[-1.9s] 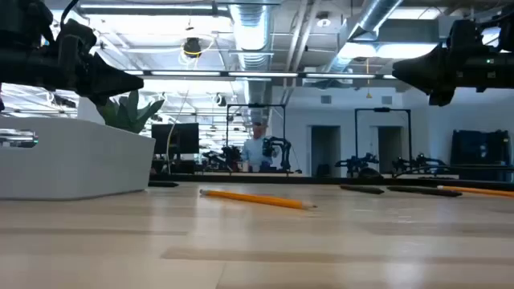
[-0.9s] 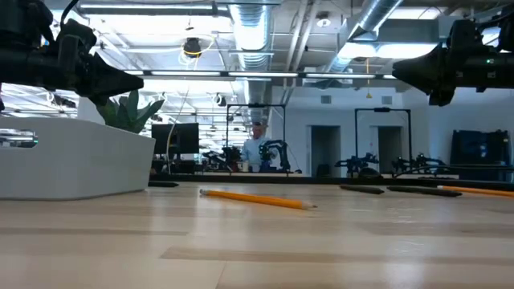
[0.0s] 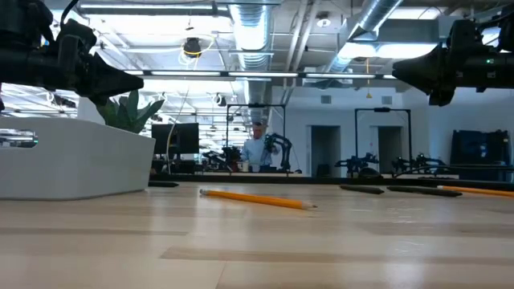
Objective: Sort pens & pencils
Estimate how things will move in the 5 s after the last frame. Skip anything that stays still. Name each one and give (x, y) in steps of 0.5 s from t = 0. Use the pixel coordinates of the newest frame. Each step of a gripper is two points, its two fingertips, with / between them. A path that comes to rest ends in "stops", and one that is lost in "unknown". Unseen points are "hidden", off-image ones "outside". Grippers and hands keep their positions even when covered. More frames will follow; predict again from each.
robot's left gripper: (143, 85)/(142, 83) (143, 85)/(142, 83) (143, 85)/(142, 83) (143, 85)/(143, 84) (143, 85)/(143, 84) (143, 85)/(143, 84) (143, 85)/(142, 82) (143, 85)/(142, 81) (143, 79)/(142, 72) (142, 30)/(139, 22) (159, 48)/(155, 44)

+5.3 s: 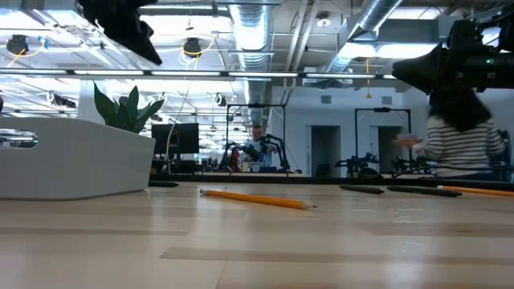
white plastic bin: (64, 158) (64, 158) (64, 158) (64, 158) (64, 158) (64, 158) (67, 158) (72, 158) (80, 154) (92, 146) (104, 138)
robot's left gripper: (161, 67)/(156, 65) (155, 105)/(144, 104) (149, 118)/(139, 116) (137, 131)/(124, 129) (124, 151)/(109, 150) (115, 179)/(100, 182) (124, 184)/(112, 186) (127, 188)/(124, 188) (123, 191)/(123, 191) (123, 191)/(123, 191) (141, 176)/(141, 176)
robot's right gripper: (393, 67)/(393, 73) (392, 76)/(392, 82) (392, 83)/(391, 89) stops

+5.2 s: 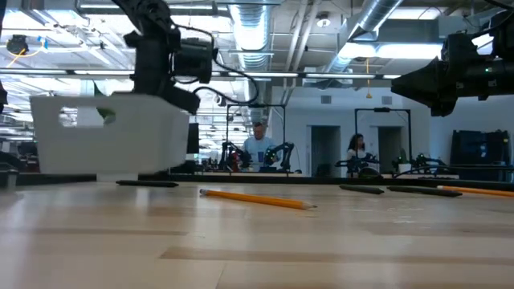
white plastic bin: (110, 134) (172, 61) (229, 18) (251, 23) (266, 31) (266, 44) (231, 73) (209, 108) (214, 142) (216, 157) (210, 161)
robot's left gripper: (150, 157)/(150, 157) (194, 101)/(194, 101) (234, 64)/(234, 64) (261, 86)/(261, 86) (269, 106)/(269, 106) (250, 123)/(250, 123) (227, 197)/(227, 197) (229, 200)/(229, 200) (227, 201)/(226, 200) (233, 185)/(231, 183) (245, 117)/(242, 113)
robot's right gripper: (392, 83)/(391, 89) (392, 83)/(391, 89) (392, 83)/(391, 89) (392, 83)/(391, 90) (394, 69)/(393, 79) (404, 28)/(401, 40) stops

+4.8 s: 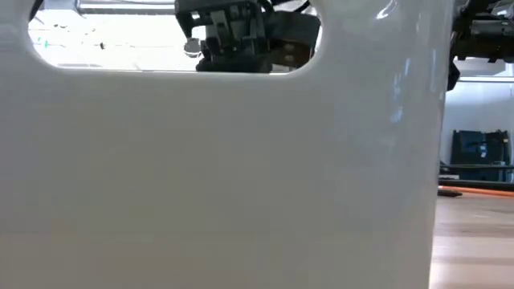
robot's left gripper: (245, 146)/(243, 143) (262, 44)/(260, 40) outside outside (124, 22)/(123, 17) (124, 30)/(123, 26) (118, 50)/(116, 46) stops
robot's right gripper: (404, 29)/(400, 41) (405, 27)/(401, 40) outside/(411, 0) outside outside outside (252, 20)/(251, 39) (252, 23)/(251, 42) (240, 20)/(242, 39) (241, 21)/(244, 47) (256, 51)/(260, 71)

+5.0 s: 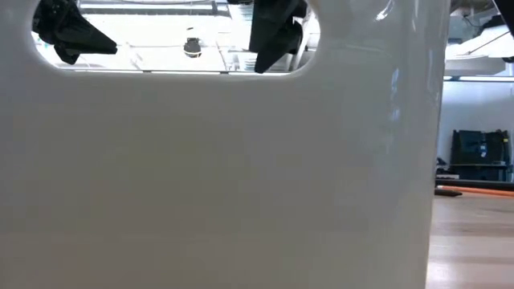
white plastic bin: (209, 161) (209, 161) (209, 161) (209, 161) (209, 161) (209, 161) (216, 153) (239, 132) (263, 124) (279, 144) (283, 146)
robot's right gripper: (256, 51)/(260, 71) (275, 93)/(274, 108) (272, 115)/(268, 126) (284, 140)/(276, 149) (263, 143)/(257, 155) (263, 144)/(259, 156) (266, 162)/(263, 166) (276, 180)/(276, 181) (288, 176)/(288, 176) stops

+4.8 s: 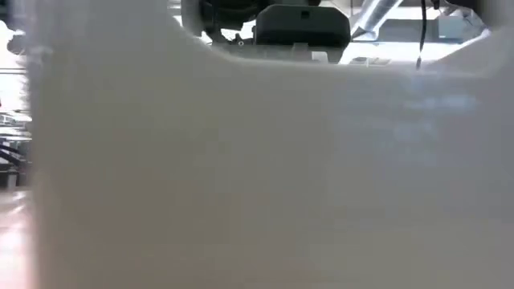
white plastic bin: (289, 157) (275, 131) (268, 116) (269, 117) (272, 125) (302, 129) (333, 165) (365, 165) (357, 135) (426, 82) (480, 113)
robot's left gripper: (116, 57)/(116, 54) (116, 57)/(116, 54) (116, 57)/(116, 54) (116, 57)/(116, 54) (116, 57)/(116, 54) (116, 58)/(116, 55) (116, 59)/(116, 56) (114, 62)/(115, 59) (110, 70)/(111, 67) stops
robot's right gripper: (289, 174)/(288, 175) (287, 175)/(286, 176) (287, 175)/(286, 176) (287, 175)/(286, 175) (287, 175)/(287, 175) (304, 175)/(304, 175) (309, 146)/(309, 146) (324, 137)/(324, 137) (333, 129)/(333, 129) (393, 121)/(393, 122) outside

